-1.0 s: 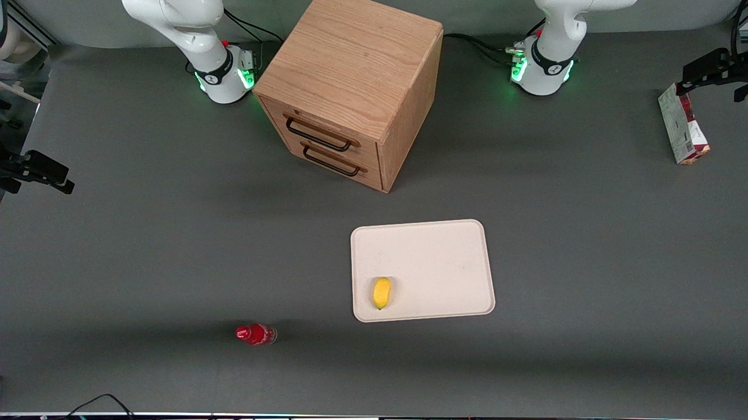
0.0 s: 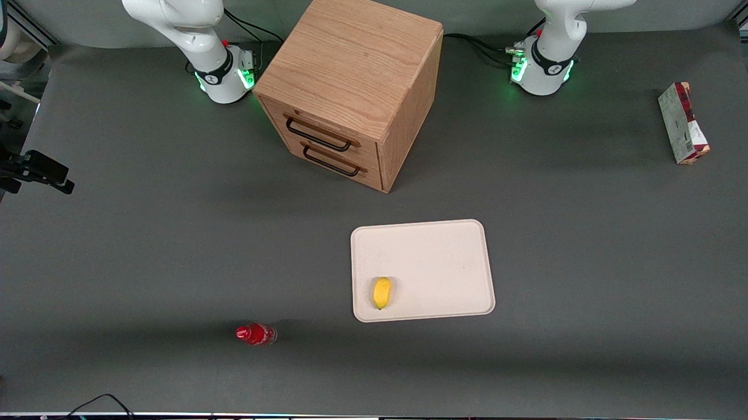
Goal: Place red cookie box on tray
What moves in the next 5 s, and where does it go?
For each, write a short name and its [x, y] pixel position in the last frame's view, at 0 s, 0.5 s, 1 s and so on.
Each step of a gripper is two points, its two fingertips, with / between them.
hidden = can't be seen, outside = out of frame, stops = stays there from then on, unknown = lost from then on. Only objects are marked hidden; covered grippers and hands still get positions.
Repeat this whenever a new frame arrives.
red and white cookie box: [684, 123] [684, 123] [684, 123] [686, 123] [698, 123] [728, 132] [747, 145] [677, 157] [609, 189] [541, 220] [473, 251]
gripper: outside [738, 92]/outside [684, 108]/[716, 105] [682, 113]/[702, 111] [694, 110]/[694, 110] [733, 121]/[734, 121] outside [679, 144]/[681, 144] [542, 185]/[543, 185] [479, 235]/[480, 235] [470, 245]/[489, 240]

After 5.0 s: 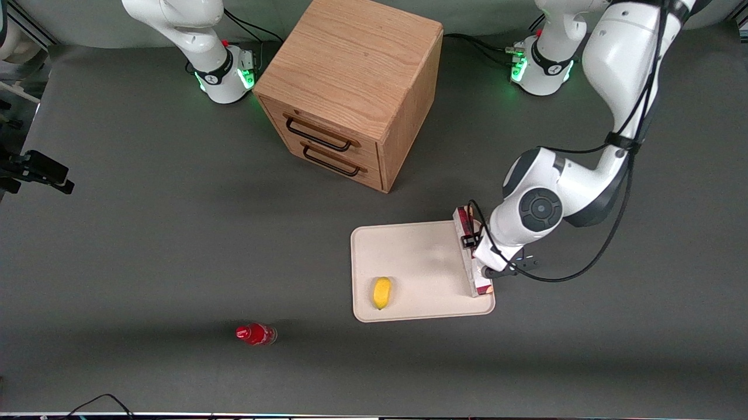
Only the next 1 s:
gripper: [470, 245]/[489, 240] [531, 205]/[571, 198] [639, 110]/[687, 113]

